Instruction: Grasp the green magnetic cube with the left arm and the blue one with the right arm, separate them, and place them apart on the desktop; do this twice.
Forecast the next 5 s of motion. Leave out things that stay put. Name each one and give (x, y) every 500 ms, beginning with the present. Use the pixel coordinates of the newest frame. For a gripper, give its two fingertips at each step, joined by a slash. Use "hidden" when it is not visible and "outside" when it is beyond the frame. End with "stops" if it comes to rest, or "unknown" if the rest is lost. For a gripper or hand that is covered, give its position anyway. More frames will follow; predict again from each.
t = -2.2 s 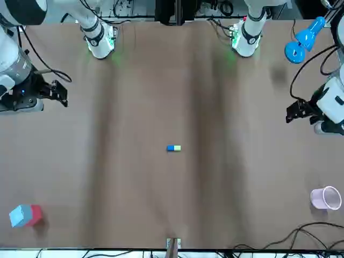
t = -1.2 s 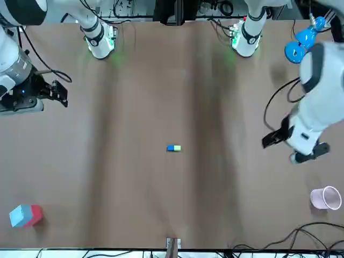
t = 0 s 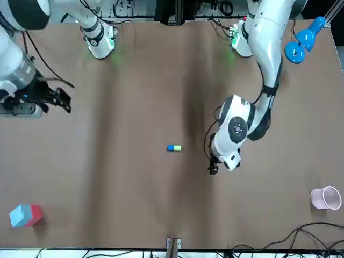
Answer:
green magnetic cube: (179, 148) (179, 148) (179, 148) (179, 148) (179, 148) (179, 148) (179, 148) (179, 149) (179, 149) (180, 150) (188, 158)
left gripper: (70, 112)/(69, 102) (101, 128)/(101, 119) (131, 143)/(133, 135) (158, 155)/(160, 148) (166, 154)/(168, 147) (170, 153)/(172, 146) stops
right gripper: (213, 174)/(211, 167) (202, 167)/(200, 160) (191, 161)/(189, 154) (182, 156)/(180, 148) (181, 154)/(180, 146) (180, 153)/(180, 146) (180, 152)/(180, 146) (180, 152)/(180, 146) (180, 152)/(180, 146) (181, 153)/(180, 147) (189, 162)/(188, 155)

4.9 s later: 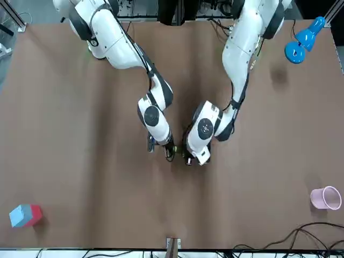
green magnetic cube: (184, 155) (203, 170) (206, 175) stops
right gripper: (185, 159)/(184, 152) (205, 174)/(203, 168) (205, 177)/(203, 171) (201, 177)/(198, 170) (194, 168)/(192, 161) (186, 157)/(185, 149) (183, 154)/(182, 146) (181, 153)/(180, 146) stops

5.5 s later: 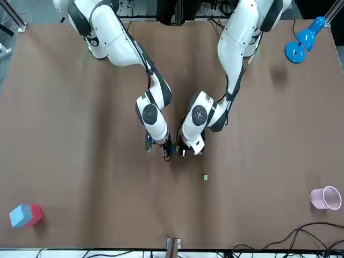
green magnetic cube: (177, 149) (182, 148) hidden hidden hidden (197, 56) stops
left gripper: (169, 153)/(170, 147) (170, 153)/(171, 147) (169, 154)/(170, 147) (167, 155)/(168, 147) (167, 155)/(169, 147) (167, 155)/(169, 147) (164, 157)/(166, 149) (161, 160)/(163, 151) (158, 161)/(160, 152) stops
right gripper: (180, 152)/(178, 146) (189, 147)/(188, 141) (197, 127)/(196, 121) (196, 93)/(195, 88) (196, 62)/(195, 57) (203, 109)/(202, 102) (198, 151)/(196, 143) (188, 162)/(186, 154) (183, 160)/(181, 152) (180, 158)/(178, 150) (178, 156)/(176, 148)

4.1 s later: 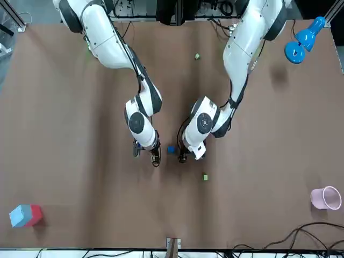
left gripper: (157, 161)/(160, 153) (158, 161)/(160, 152) (158, 160)/(160, 152) (158, 160)/(160, 152) (158, 160)/(160, 151) (159, 160)/(161, 151) (159, 159)/(161, 150) (164, 154)/(166, 145) stops
right gripper: (182, 159)/(180, 151) (179, 157)/(178, 149) (177, 155)/(176, 148) (175, 154)/(174, 146) stops

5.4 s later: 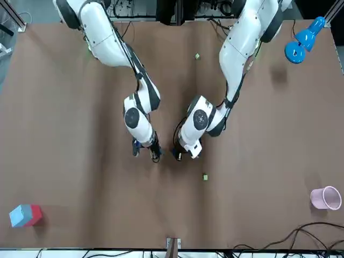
blue magnetic cube: (174, 152) (168, 145) (159, 132) (158, 130) (159, 131) (159, 131) (159, 131) (159, 131) (159, 131) hidden hidden
blue magnetic cube: (161, 152) hidden hidden hidden hidden hidden (150, 72) (150, 72) (150, 72) hidden hidden
left gripper: (160, 155)/(161, 149) (150, 140)/(152, 134) (153, 103)/(156, 98) (153, 78)/(156, 74) (153, 73)/(156, 68) (157, 77)/(160, 71) (154, 114)/(156, 107) (158, 140)/(161, 133) (160, 138)/(162, 131) (160, 136)/(162, 130) (159, 134)/(162, 129)
right gripper: (175, 155)/(175, 148) (169, 148)/(169, 142) (160, 135)/(160, 130) (159, 136)/(159, 129) (181, 147)/(180, 140) (232, 160)/(230, 154) (264, 142)/(262, 135) (276, 117)/(274, 105) (277, 111)/(276, 100) stops

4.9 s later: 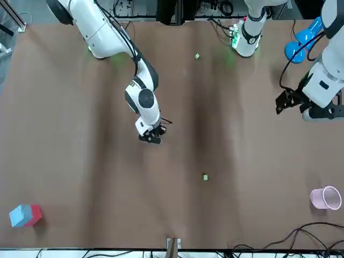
left gripper: (159, 134)/(162, 129) (159, 133)/(162, 129) (159, 133)/(162, 129) (160, 132)/(163, 128) (162, 129)/(164, 125) (158, 138)/(161, 134) (151, 163)/(154, 159) (152, 178)/(156, 173) (148, 185)/(152, 180) (144, 192)/(148, 186) (141, 180)/(145, 174)

